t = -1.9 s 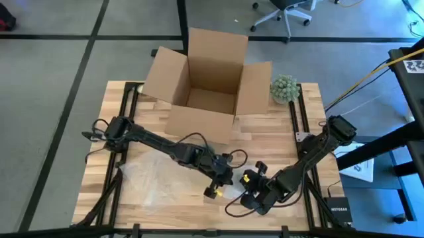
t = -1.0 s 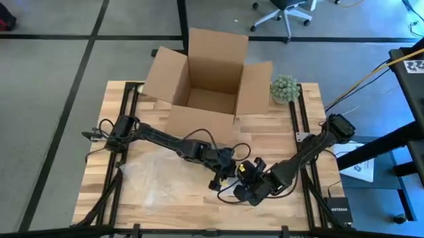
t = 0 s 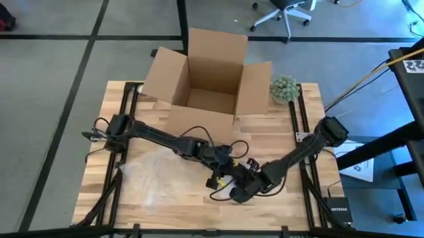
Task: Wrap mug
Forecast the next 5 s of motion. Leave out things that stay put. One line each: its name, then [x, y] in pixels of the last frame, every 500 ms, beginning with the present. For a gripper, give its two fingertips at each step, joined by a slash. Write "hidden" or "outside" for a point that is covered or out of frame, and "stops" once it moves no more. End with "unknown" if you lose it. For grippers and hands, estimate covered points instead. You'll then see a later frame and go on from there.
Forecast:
white mug: [232, 186] [231, 186] [229, 181] [227, 178] [228, 178] stops
crumpled bubble wrap: [232, 184] [231, 184] [230, 179] [229, 177] [229, 177] [229, 177] [229, 176] [230, 175] stops
left gripper: [231, 178]/[234, 173] [219, 186]/[225, 178] [223, 179]/[228, 171] [225, 175]/[229, 170] [226, 177]/[229, 172] stops
right gripper: [230, 182]/[235, 174] [230, 182]/[233, 177] [225, 178]/[227, 174] [224, 175]/[226, 171] [222, 174]/[224, 170] [222, 172]/[224, 168] [222, 172]/[224, 166] [228, 172]/[231, 163] [241, 172]/[244, 162] [248, 176]/[253, 164] [247, 179]/[250, 166]

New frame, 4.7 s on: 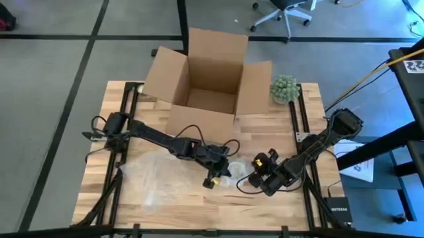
crumpled bubble wrap: [233, 173] [232, 173] [232, 173] [231, 173] [231, 173] [231, 173] [229, 173] [226, 173] stops
left gripper: [229, 177]/[231, 175] [229, 177]/[231, 175] [229, 177]/[231, 174] [229, 175]/[231, 173] [229, 175]/[231, 173] [229, 175]/[231, 173] [229, 175]/[231, 173] [228, 175]/[230, 171] [230, 166]/[235, 156] [228, 172]/[231, 168] [228, 175]/[230, 172]
right gripper: [250, 178]/[255, 167] [245, 179]/[246, 166] [241, 181]/[240, 167] [240, 185]/[241, 171] [242, 186]/[242, 173] [244, 181]/[243, 165] [238, 184]/[233, 170] [233, 177]/[230, 172] [231, 175]/[230, 172] [232, 175]/[230, 172] [230, 171]/[229, 168]

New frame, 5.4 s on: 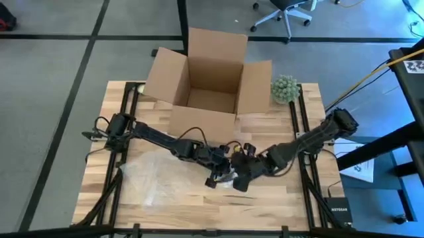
left gripper: [229, 175]/[230, 172] [224, 175]/[227, 169] [212, 173]/[216, 165] [220, 178]/[223, 175] stops
right gripper: [228, 167]/[228, 164] [227, 168]/[227, 165] [228, 168]/[229, 165] [228, 168]/[229, 165] [227, 173]/[227, 166] [224, 175]/[225, 166] [221, 174]/[222, 164] [220, 173]/[221, 163] [222, 173]/[223, 164] stops

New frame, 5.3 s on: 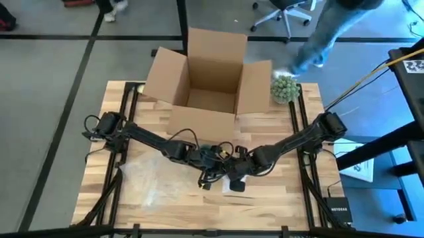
white mug: [231, 177] [233, 177] [235, 177] [237, 177] [237, 177] [238, 177] [233, 168] [224, 154] [215, 84] [209, 89] [208, 96]
crumpled bubble wrap: [232, 178] [235, 180] [237, 180] [237, 180] [237, 179] [238, 180] [234, 171] [226, 157] [216, 87] [209, 91] [208, 97]
left gripper: [222, 176]/[224, 173] [222, 175]/[224, 173] [222, 175]/[224, 172] [222, 175]/[223, 172] [222, 175]/[223, 172] [222, 175]/[223, 172] [214, 170]/[215, 168] [201, 161]/[201, 159] [189, 156]/[190, 154] stops
right gripper: [225, 172]/[226, 164] [229, 173]/[230, 165] [230, 173]/[231, 165] [236, 173]/[237, 164] [236, 173]/[237, 164] [236, 174]/[238, 165] [233, 168]/[233, 159] [226, 159]/[226, 149] [220, 86]/[223, 77] [209, 90]/[213, 82] [205, 97]/[209, 90]

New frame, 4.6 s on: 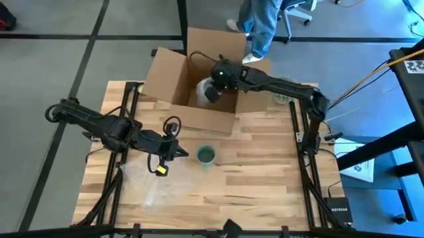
white mug: [208, 91] [208, 98] [209, 99] [210, 98] [210, 97] [209, 96] [207, 95] stops
green mug: [206, 155] [206, 155] [206, 155] [206, 155] [206, 155] [206, 155] [206, 155] [206, 155] [206, 155] [208, 156] [227, 164]
left gripper: [188, 156]/[189, 154] [188, 156]/[189, 154] [189, 157]/[189, 155] [188, 156]/[188, 154] [187, 156]/[187, 154] [182, 159]/[183, 157] [173, 164]/[175, 161] [158, 175]/[162, 167] [154, 178]/[160, 167] [159, 178]/[165, 172] [176, 177]/[178, 175]
right gripper: [207, 91]/[211, 83] [205, 99]/[208, 91] [204, 99]/[211, 85] [222, 129]/[227, 115] [240, 159]/[243, 145] [234, 146]/[237, 134] [230, 146]/[233, 135] [230, 164]/[231, 155] [208, 166]/[209, 155] [203, 161]/[204, 157] [221, 169]/[222, 166]

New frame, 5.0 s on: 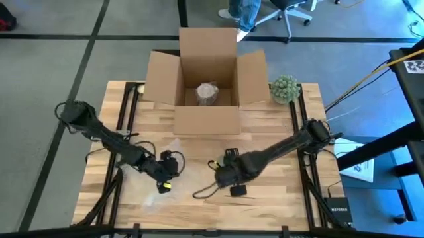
green mug: [227, 164] [226, 168] [220, 181] [219, 187] [228, 193] [220, 186] [211, 177] hidden hidden hidden [231, 186]
clear bubble wrap sheet: [158, 177] [185, 180] [187, 182] [187, 178] [186, 170] [188, 169] [191, 168] [194, 168] stops
left gripper: [176, 177]/[178, 175] [209, 187]/[211, 185] [176, 185]/[180, 177] [160, 183]/[163, 179] [158, 173]/[160, 170] [159, 170]/[161, 168] [159, 170]/[161, 167] [157, 169]/[159, 167] [156, 171]/[158, 166] [157, 174]/[160, 166] [157, 177]/[161, 165]
right gripper: [221, 169]/[222, 166] [224, 174]/[225, 171] [217, 186]/[217, 183] [216, 192]/[216, 189] [224, 198]/[224, 195] [217, 191]/[218, 187] [213, 184]/[213, 181] [233, 193]/[234, 190] [239, 196]/[239, 193] [234, 195]/[235, 191] [230, 193]/[231, 190]

